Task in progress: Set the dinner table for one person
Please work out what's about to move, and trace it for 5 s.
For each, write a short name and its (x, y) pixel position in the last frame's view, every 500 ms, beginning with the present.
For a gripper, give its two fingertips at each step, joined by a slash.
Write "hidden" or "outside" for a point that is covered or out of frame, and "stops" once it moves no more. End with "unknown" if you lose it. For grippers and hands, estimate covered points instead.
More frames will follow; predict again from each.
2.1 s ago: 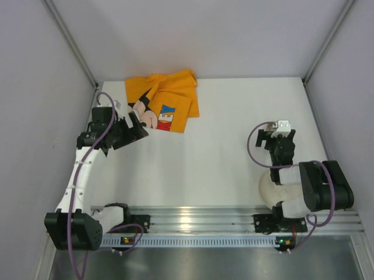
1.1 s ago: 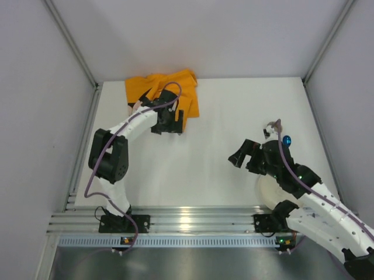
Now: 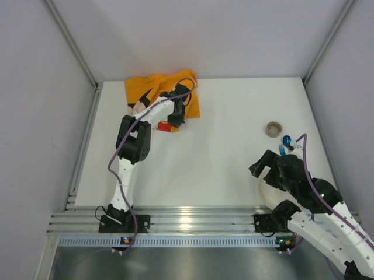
orange Mickey Mouse placemat: (162, 101) (195, 121) (214, 135) (213, 135) (208, 139) (204, 142) stops
small beige cup: (273, 129) (274, 129) (277, 129) (277, 129) hidden (277, 129) (277, 129) (277, 127) (270, 118) (253, 110) (243, 112)
robot's left gripper: (177, 127)/(177, 127) (232, 132)/(251, 143) (173, 136)/(192, 140) (168, 155)/(186, 156) (157, 163)/(176, 163) (156, 142)/(177, 140) (146, 153)/(167, 150) (144, 153)/(165, 149) (144, 155)/(165, 151) (143, 156)/(164, 152) (134, 163)/(156, 156)
robot's right gripper: (251, 167)/(270, 176) (257, 159)/(276, 169) (255, 161)/(274, 172) (277, 141)/(300, 154) (270, 137)/(292, 146) (283, 126)/(299, 137) (282, 131)/(290, 135) (282, 132)/(285, 133) (280, 125)/(280, 125) (256, 111)/(257, 111) (247, 115)/(248, 115)

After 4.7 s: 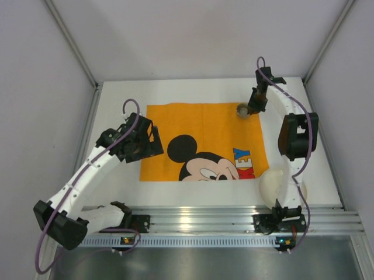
cream round plate: (283, 188) (283, 188) (283, 188) (283, 188) (283, 188) (281, 184) (267, 163) (216, 141) (199, 139) stops
robot's left gripper: (139, 158)/(161, 152) (132, 166)/(154, 159) (137, 170)/(158, 164) (145, 167)/(166, 164) (145, 170)/(166, 165) (144, 172)/(164, 167) (144, 173)/(165, 168) (138, 163)/(160, 159) (132, 164)/(155, 160) (141, 162)/(162, 161) (152, 162)/(173, 162)
robot's right gripper: (250, 114)/(250, 114) (242, 114)/(256, 119) (256, 133)/(271, 138) (254, 169)/(266, 173) (252, 175)/(263, 179) (259, 185)/(260, 185) (253, 153)/(254, 153) (185, 132)/(186, 132) (178, 138)/(186, 138) (265, 119)/(282, 131) (278, 150)/(292, 160)

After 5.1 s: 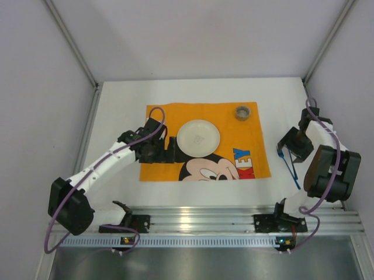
blue metal fork: (289, 167) (283, 164) (277, 161) (272, 152) (247, 138) (235, 140) (216, 131) (182, 131) (162, 137) (161, 143) (161, 143)
robot's left gripper: (153, 162)/(173, 162) (150, 164)/(171, 163) (150, 165)/(170, 164) (153, 158)/(174, 157) (191, 139)/(210, 143) (218, 156)/(231, 160) (219, 155)/(219, 155) (162, 146)/(162, 146) (163, 155)/(165, 155) (149, 157)/(165, 151) (144, 148)/(160, 142)
robot's right gripper: (280, 153)/(293, 162) (280, 158)/(289, 164) (284, 160)/(284, 160) (275, 146)/(275, 146) (251, 125)/(252, 125) (239, 130)/(239, 131) (226, 125)/(244, 135) (234, 136)/(254, 144) (238, 142)/(259, 150) (248, 140)/(270, 147) (281, 148)/(301, 159)

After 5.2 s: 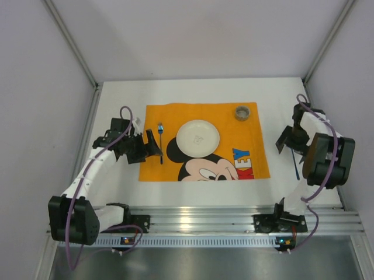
blue metal spoon: (293, 157) (294, 157) (276, 141) (255, 139) (234, 146) (230, 146) stops
robot's left gripper: (145, 160)/(162, 154) (143, 158)/(160, 152) (140, 160)/(157, 155) (136, 159)/(154, 153) (125, 164)/(144, 157) (115, 164)/(136, 156) (106, 143)/(129, 137) (123, 156)/(142, 153) (123, 135)/(142, 133) (124, 138)/(142, 137) (124, 138)/(142, 137)
robot's right gripper: (282, 153)/(301, 162) (291, 154)/(297, 157) (288, 145)/(288, 145) (226, 128)/(226, 128) (228, 142)/(228, 142) (224, 131)/(238, 131) (227, 121)/(248, 118) (249, 143)/(270, 140) (242, 142)/(265, 138) (261, 144)/(283, 145) (266, 139)/(287, 139)

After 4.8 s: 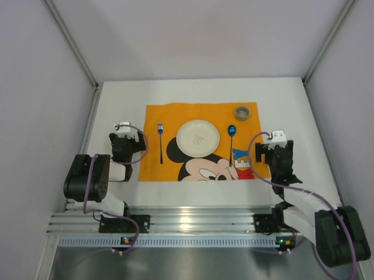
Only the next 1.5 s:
robot's right gripper: (261, 148)/(282, 146) (263, 129)/(284, 128) (259, 137)/(279, 135) (261, 131)/(281, 130)

